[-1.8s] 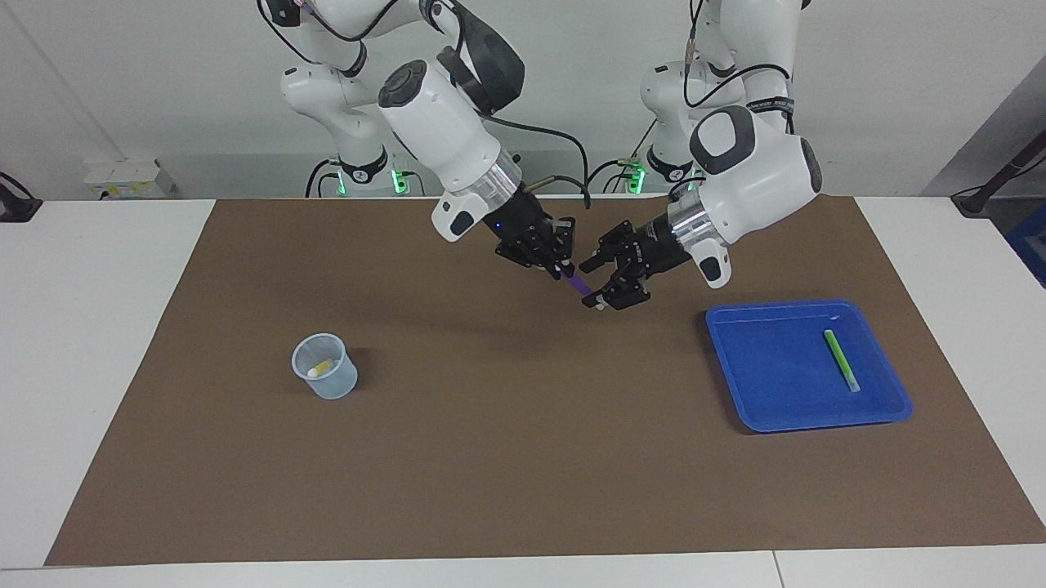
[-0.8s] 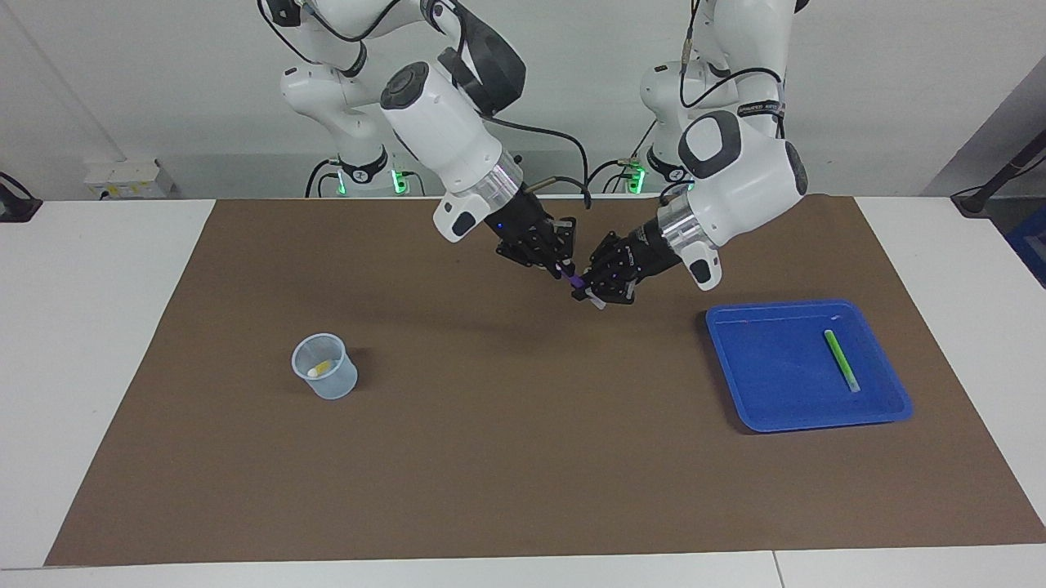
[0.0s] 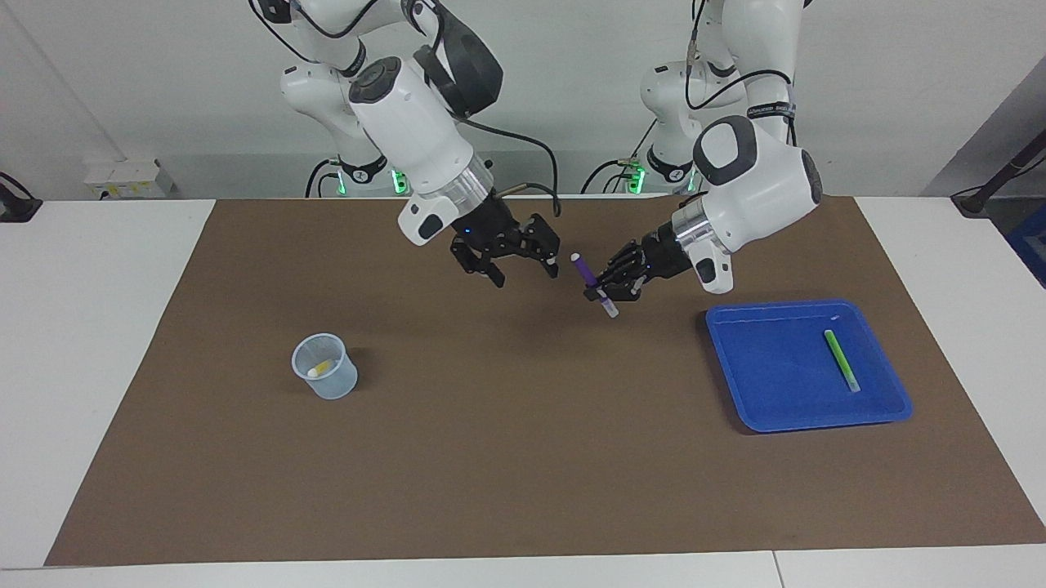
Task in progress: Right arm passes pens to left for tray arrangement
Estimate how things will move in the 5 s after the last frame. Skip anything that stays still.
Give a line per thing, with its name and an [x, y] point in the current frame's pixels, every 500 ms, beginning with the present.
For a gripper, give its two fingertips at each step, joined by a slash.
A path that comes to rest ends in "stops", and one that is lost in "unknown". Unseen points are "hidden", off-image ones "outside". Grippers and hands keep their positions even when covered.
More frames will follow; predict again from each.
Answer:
purple pen: [595, 284] [600, 276] [662, 299] [717, 321] [768, 341] [805, 360] [811, 364] [812, 363] [810, 362] [803, 360] [797, 359]
robot's left gripper: [589, 297]/[590, 291] [593, 288]/[597, 285] [650, 305]/[658, 305] [717, 326]/[725, 327] [772, 349]/[781, 350] [799, 365]/[808, 365] [805, 368]/[814, 368] [804, 367]/[812, 367] [801, 366]/[809, 365] [789, 362]/[820, 360] [789, 362]/[832, 361]
robot's right gripper: [496, 284]/[546, 274] [366, 317]/[418, 301] [309, 341]/[364, 325] [291, 370]/[343, 353] [298, 372]/[336, 360] [294, 371]/[329, 361] [296, 376]/[332, 365] [299, 377]/[333, 367] [302, 377]/[328, 369] [303, 377]/[324, 371] [308, 376]/[320, 373]

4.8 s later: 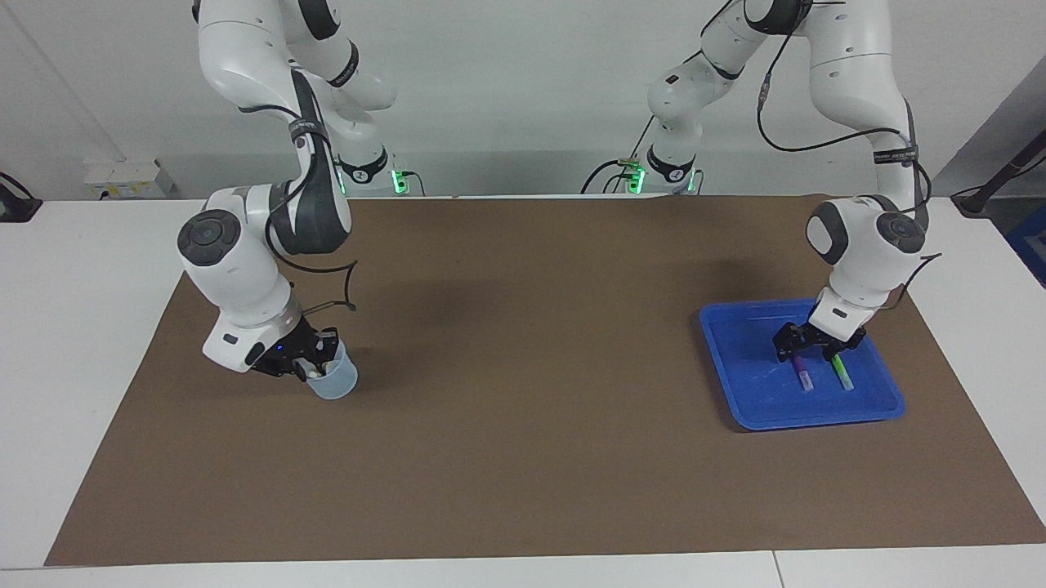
yellow pen: [320, 369] [317, 371] [308, 358] [317, 325] [370, 286] [451, 269] [518, 274] [542, 280] [558, 286] [574, 287] [581, 287]
robot's left gripper: [784, 360]/[826, 358] [797, 367]/[843, 365] [786, 370]/[834, 370] [789, 363]/[838, 363] [743, 338]/[781, 330] [730, 337]/[767, 329] [706, 322]/[731, 302] [697, 309]/[706, 276] [668, 310]/[663, 266] [644, 310]/[633, 264] [618, 312]/[605, 266]
robot's right gripper: [305, 377]/[323, 371] [308, 376]/[318, 373] [294, 365]/[304, 362] [287, 326]/[298, 323] [344, 278]/[354, 276] [414, 266]/[423, 265] [493, 270]/[500, 272] [509, 278]/[516, 280] [529, 282]/[535, 284] [542, 283]/[549, 285] [552, 281]/[559, 283]

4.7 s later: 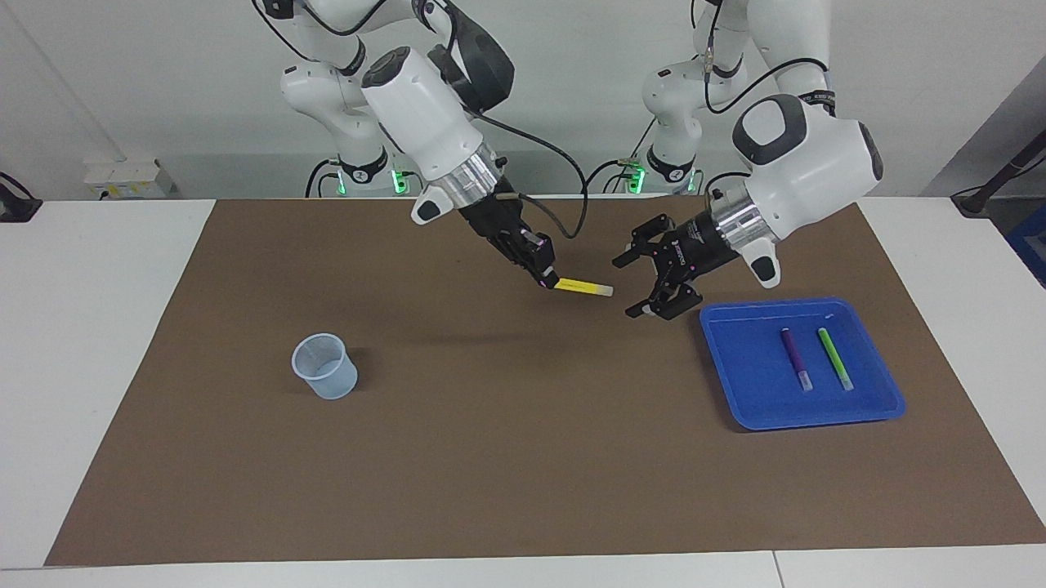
yellow pen: [579, 286] [583, 287] [587, 289] [587, 289] [587, 289] [588, 290] [596, 291] [616, 288] [633, 284] [678, 294] [726, 318]
robot's left gripper: [633, 313]/[620, 267] [609, 308]/[597, 263] [598, 303]/[591, 269] [588, 307]/[580, 277] [589, 303]/[584, 285] [590, 301]/[587, 293] [606, 307]/[604, 298] [620, 300]/[622, 294] [630, 297]/[635, 294] [670, 303]/[678, 302] [726, 332]/[735, 333]
robot's right gripper: [545, 282]/[551, 284] [552, 281]/[559, 283] [552, 284]/[558, 286] [552, 284]/[558, 287] [552, 284]/[558, 287] [554, 284]/[560, 286] [530, 283]/[558, 291] [433, 284]/[479, 285] [318, 273]/[371, 268] [262, 262]/[318, 258] [241, 258]/[300, 256]

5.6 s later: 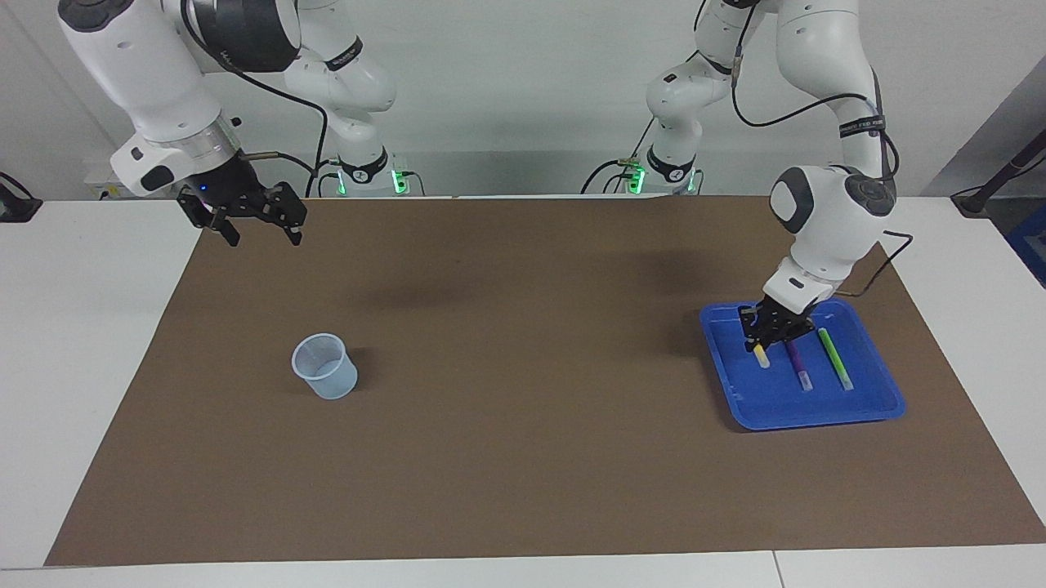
yellow pen: [755, 338] [747, 344] [748, 350] [747, 351] [746, 352] stops
robot's left gripper: [750, 349]/[759, 350] [742, 355]/[751, 355] [746, 359]/[754, 360] [747, 360]/[756, 360] [742, 361]/[750, 361] [739, 363]/[754, 362] [736, 364]/[758, 363] [747, 368]/[790, 365] [746, 334]/[794, 332] [749, 322]/[799, 320] [746, 318]/[797, 316]

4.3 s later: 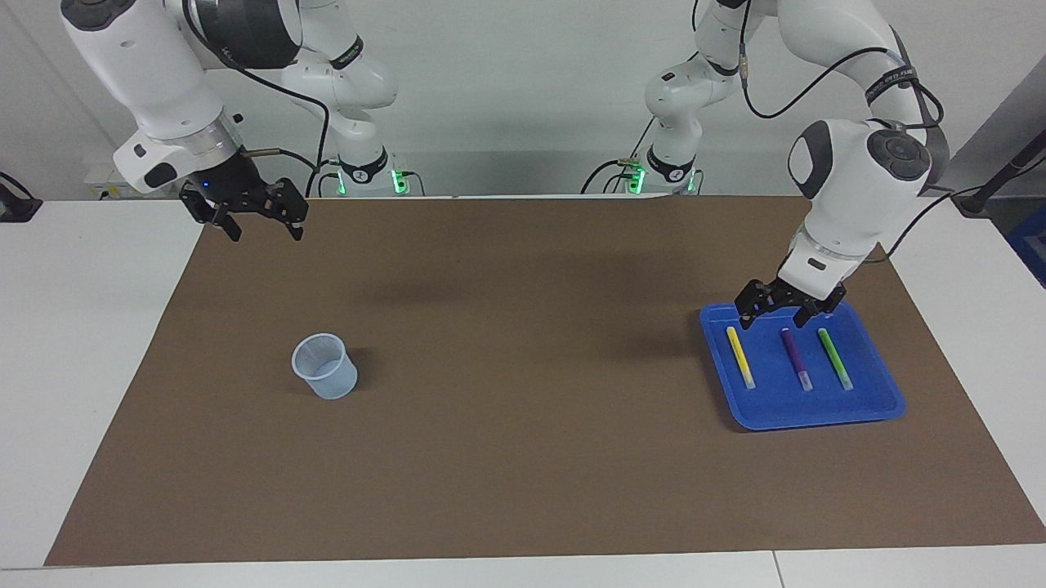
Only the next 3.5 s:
robot's left gripper: [747, 326]/[796, 324] [748, 320]/[799, 317] [749, 308]/[801, 305] [745, 286]/[799, 283] [765, 281]/[821, 279] [781, 254]/[837, 250] [793, 228]/[850, 224] [792, 223]/[850, 219]
robot's right gripper: [240, 236]/[297, 235] [243, 233]/[300, 232] [247, 232]/[304, 230] [251, 227]/[308, 225] [253, 224]/[310, 222] [264, 223]/[321, 220] stops

